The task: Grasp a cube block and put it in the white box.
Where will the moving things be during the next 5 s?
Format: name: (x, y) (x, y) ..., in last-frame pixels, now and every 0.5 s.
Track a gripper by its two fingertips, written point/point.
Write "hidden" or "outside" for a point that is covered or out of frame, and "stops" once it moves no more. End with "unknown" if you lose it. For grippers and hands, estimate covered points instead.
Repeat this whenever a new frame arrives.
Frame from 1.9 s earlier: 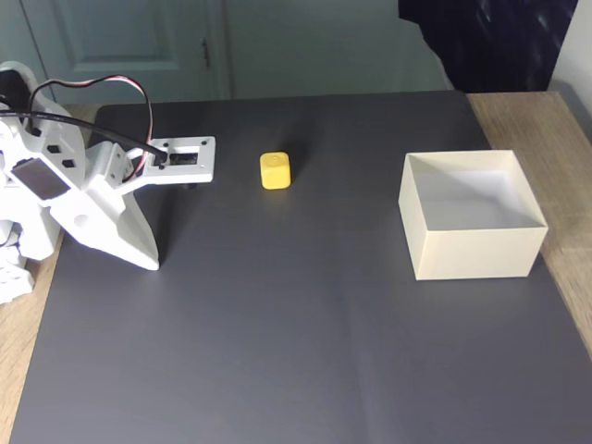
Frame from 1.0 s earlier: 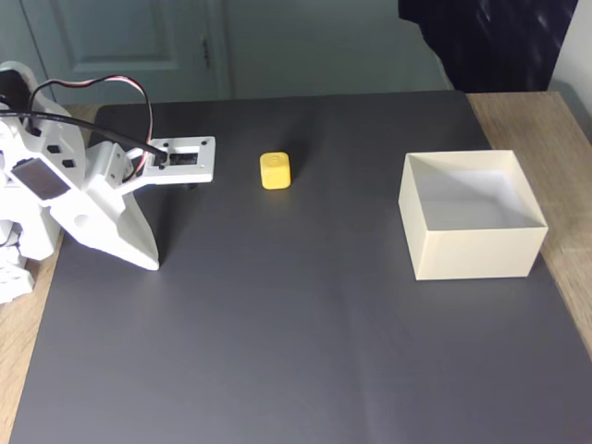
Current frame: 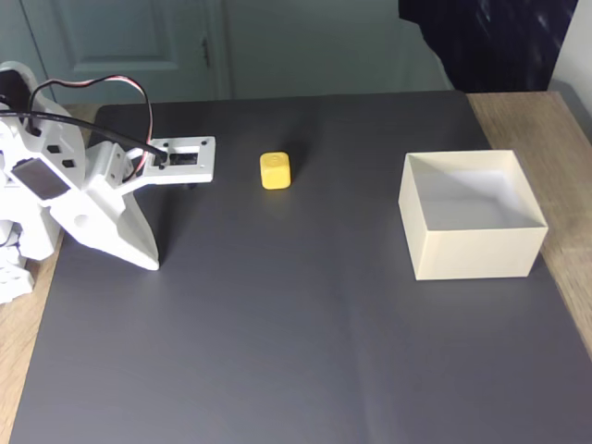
gripper: (158, 263)/(159, 263) (158, 263)/(159, 263) (158, 263)/(159, 263) (160, 258)/(160, 258) (165, 241)/(165, 241) (234, 174)/(234, 174) (293, 150)/(293, 150) (292, 159)/(292, 159) (297, 180)/(313, 152) (301, 188)/(327, 147) (303, 180)/(326, 139)

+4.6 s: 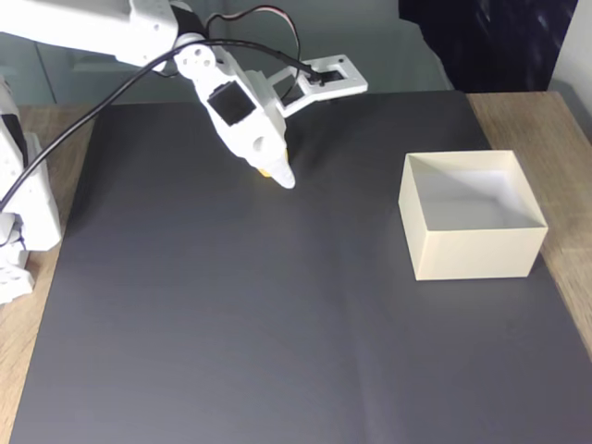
yellow cube: (272, 161) (273, 162) (273, 164) (278, 157) (302, 117) (394, 22) (468, 68) (479, 109) (476, 141) (473, 172) (479, 222)
gripper: (304, 188)/(331, 145) (301, 179)/(323, 141) (301, 183)/(319, 150) (296, 179)/(304, 165) (328, 129)/(335, 113) (429, 14)/outside (498, 73)/(507, 46) (530, 163)/(540, 141) (511, 157)/(520, 137) (514, 163)/(525, 138) (512, 162)/(518, 150)

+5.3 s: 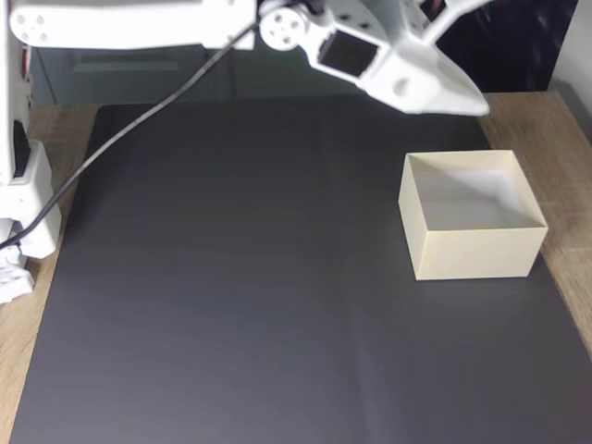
gripper: (495, 103)/(495, 103) (372, 71)/(372, 70) (309, 84)/(309, 84) (257, 135)/(257, 135) (243, 160)/(243, 160) (217, 212)/(217, 212) (169, 247)/(169, 247) (160, 251)/(160, 251) stops

